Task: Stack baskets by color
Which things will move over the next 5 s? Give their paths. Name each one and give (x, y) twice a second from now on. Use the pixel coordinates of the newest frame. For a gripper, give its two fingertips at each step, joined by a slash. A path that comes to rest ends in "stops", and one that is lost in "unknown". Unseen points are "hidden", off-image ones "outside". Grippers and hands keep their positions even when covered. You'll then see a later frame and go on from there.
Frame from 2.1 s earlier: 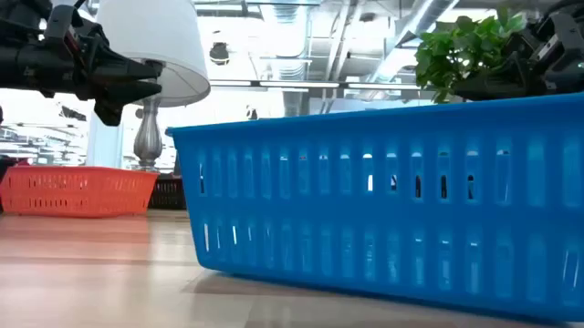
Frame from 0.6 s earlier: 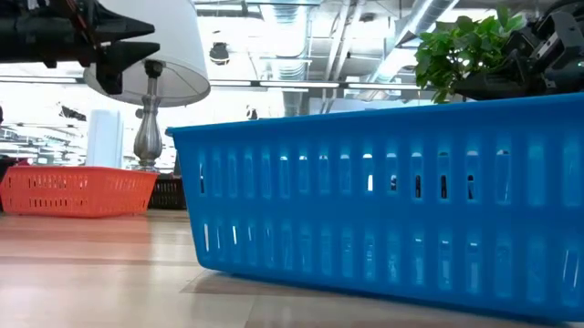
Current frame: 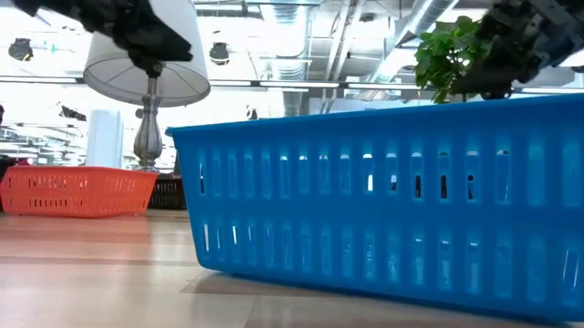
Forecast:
blue plastic basket: hidden hidden hidden hidden hidden hidden (410, 110) (332, 120) (297, 139) (299, 142) hidden
robot's left gripper: (193, 59)/(192, 51) (212, 61)/(213, 57) (211, 66)/(211, 60) (209, 68)/(209, 61) (209, 69)/(209, 62) (209, 69)/(209, 61) (206, 62)/(204, 55) (202, 46)/(196, 37) stops
robot's right gripper: (452, 90)/(451, 92) (476, 108)/(472, 111) (498, 159)/(476, 160) (503, 183)/(480, 184) (504, 200)/(490, 200) (493, 166)/(492, 166) (410, 103)/(411, 104) (359, 124)/(360, 125) (347, 140)/(349, 142) (344, 139)/(350, 142) (345, 142)/(356, 148)

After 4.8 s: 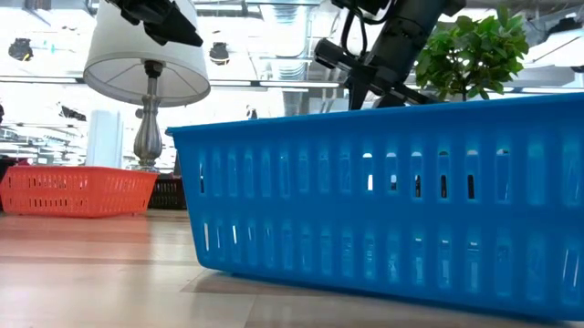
robot's left gripper: (201, 44)/(194, 35) (201, 44)/(194, 35) (201, 45)/(194, 35) (201, 45)/(194, 34) (201, 45)/(194, 34) (201, 44)/(194, 34) (201, 44)/(194, 34) (187, 63)/(181, 54) (151, 116)/(137, 115) (152, 158)/(135, 160) (141, 190)/(124, 192)
robot's right gripper: (344, 139)/(353, 144) (341, 140)/(359, 149) (332, 135)/(361, 150) (342, 141)/(351, 145) (340, 134)/(340, 134) (346, 132)/(346, 132) (342, 133)/(358, 142) (348, 93)/(369, 110) (390, 56)/(403, 74) (430, 44)/(436, 62) (449, 63)/(454, 81)

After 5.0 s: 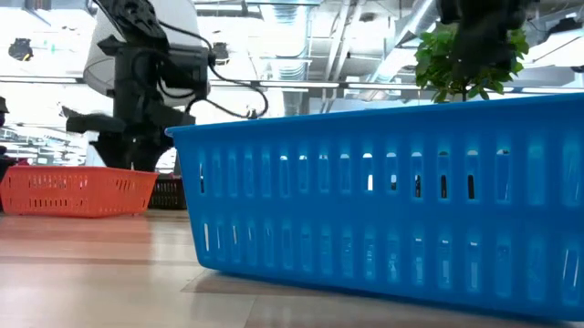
robot's left gripper: (141, 190)/(124, 192) (136, 195)/(125, 196) (151, 155)/(151, 155) (281, 86)/(281, 86) (300, 134)/(300, 134) (298, 140)/(298, 140) (296, 144)/(296, 144) (295, 142)/(295, 144) (301, 118)/(302, 118) (283, 39)/(283, 36) (212, 15)/(212, 14)
robot's right gripper: (449, 63)/(454, 81) (448, 56)/(453, 75) (446, 58)/(451, 75) (443, 58)/(448, 74) (434, 60)/(440, 73) (435, 61)/(440, 73) (435, 61)/(440, 73) (435, 60)/(439, 72) (435, 60)/(440, 72) (451, 45)/(452, 62) (524, 43)/(511, 78)

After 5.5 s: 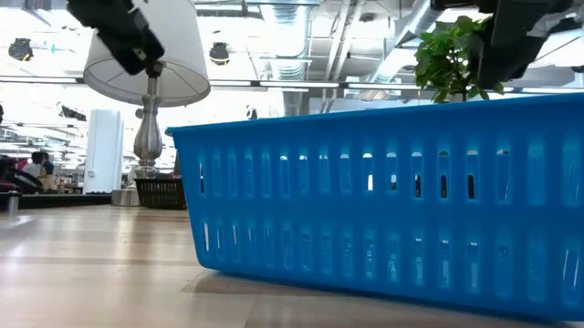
blue plastic basket: (392, 206) (392, 206) (392, 206) (351, 113) (306, 40) (303, 90) (301, 128) (299, 146) (295, 164) stops
robot's left gripper: (142, 46)/(134, 35) (104, 93)/(69, 67) (89, 94)/(44, 71) (100, 96)/(60, 77) (137, 58)/(117, 42) (147, 55)/(140, 41) stops
robot's right gripper: (497, 50)/(483, 90) (398, 89)/(403, 126) (377, 176)/(391, 193) (376, 175)/(377, 178) (315, 61)/(315, 62) (303, 104)/(303, 104) (301, 130)/(301, 130) (311, 133)/(310, 138) (302, 122)/(298, 130) (302, 124)/(299, 133) (305, 131)/(303, 135)

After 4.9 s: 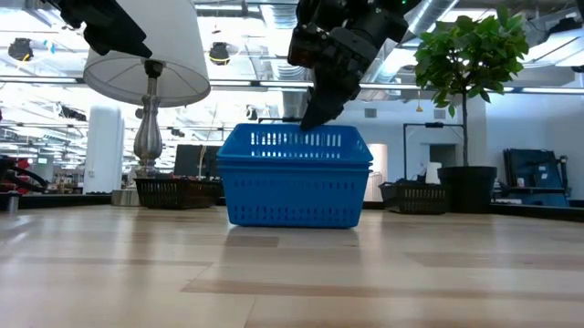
blue plastic basket: (294, 164) (297, 165) (294, 164) (290, 164) (294, 164) (298, 164) (301, 170) (305, 180) stops
robot's left gripper: (150, 55)/(144, 41) (150, 55)/(144, 41) (150, 55)/(144, 41) (149, 55)/(143, 40) (149, 55)/(142, 39) (148, 55)/(141, 39) (148, 55)/(141, 38) (138, 65)/(128, 50) (60, 102)/(16, 74) (13, 159)/outside outside
robot's right gripper: (304, 129)/(302, 134) (304, 132)/(304, 133) (305, 128)/(305, 132) (304, 127)/(304, 128) (305, 120)/(305, 120) (308, 121)/(308, 122) (313, 130)/(313, 132) (305, 116)/(305, 136) (331, 81)/(328, 106) (379, 56)/(372, 78) (409, 26)/(400, 47)

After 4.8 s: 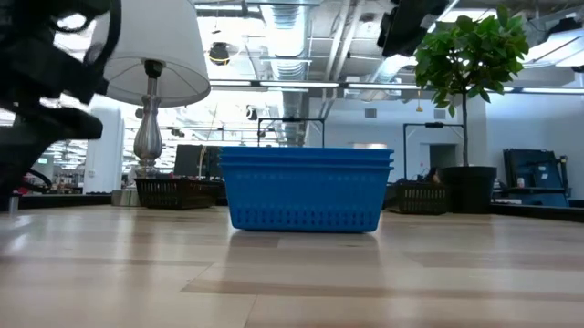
black plastic basket: hidden hidden (20, 105) (248, 36) (295, 66) (298, 101) (305, 103) (312, 105) (319, 108) (349, 124) (370, 128)
robot's left gripper: outside outside (34, 124)/(34, 124) (231, 60)/(231, 60) (267, 74)/(267, 74) (270, 104)/(270, 104) (269, 105)/(269, 105) (274, 104)/(276, 103) (274, 85)/(294, 72) (251, 15)/outside (245, 19)/outside
robot's right gripper: (395, 37)/(387, 59) (442, 6)/(431, 26) (487, 42)/(477, 57) (483, 58)/(474, 73) (408, 33)/(405, 45) (350, 55)/(358, 67) (311, 92)/(325, 99) (325, 107)/(325, 107) (341, 123)/(341, 123) (371, 138)/(371, 138) (397, 147)/(397, 147)

